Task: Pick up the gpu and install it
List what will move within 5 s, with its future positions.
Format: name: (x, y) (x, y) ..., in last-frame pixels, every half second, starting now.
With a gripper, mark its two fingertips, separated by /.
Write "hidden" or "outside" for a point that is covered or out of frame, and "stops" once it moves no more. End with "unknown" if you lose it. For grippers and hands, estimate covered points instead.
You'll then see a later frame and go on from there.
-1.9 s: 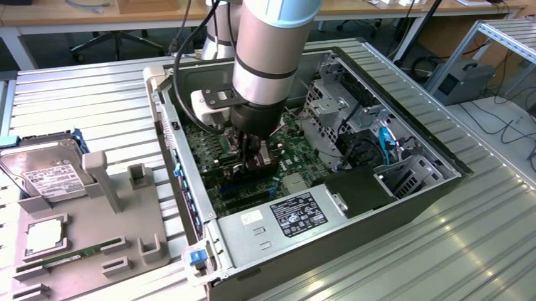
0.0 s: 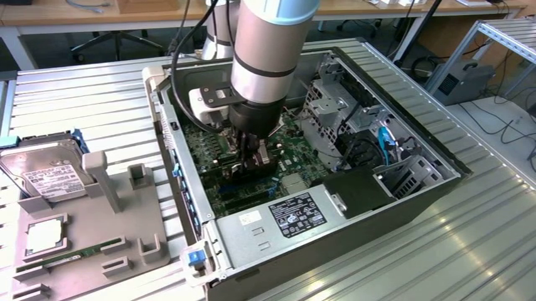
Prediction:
gripper: (241, 160)/(244, 167) (241, 160)/(244, 168) (241, 161)/(244, 168) (241, 161)/(244, 168) (240, 155)/(246, 168) (241, 143)/(247, 157) (242, 131)/(249, 145) (242, 128)/(249, 142) (242, 128)/(249, 142) (245, 139)/(245, 139) (244, 150)/(244, 150)

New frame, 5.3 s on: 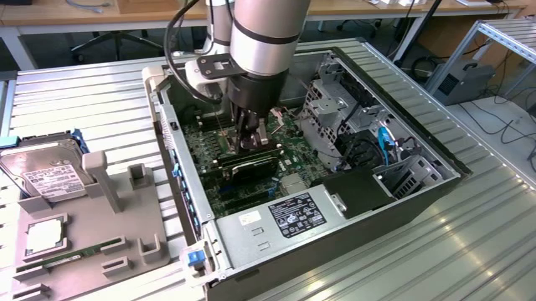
gripper: (242, 147)/(242, 148) (245, 149)/(245, 149) (244, 153)/(244, 153) (244, 155)/(244, 156) (244, 158)/(244, 158) (244, 160)/(244, 160) (244, 160)/(244, 161) (244, 159)/(244, 160) (245, 152)/(245, 152) (246, 145)/(246, 145) (246, 144)/(247, 144)

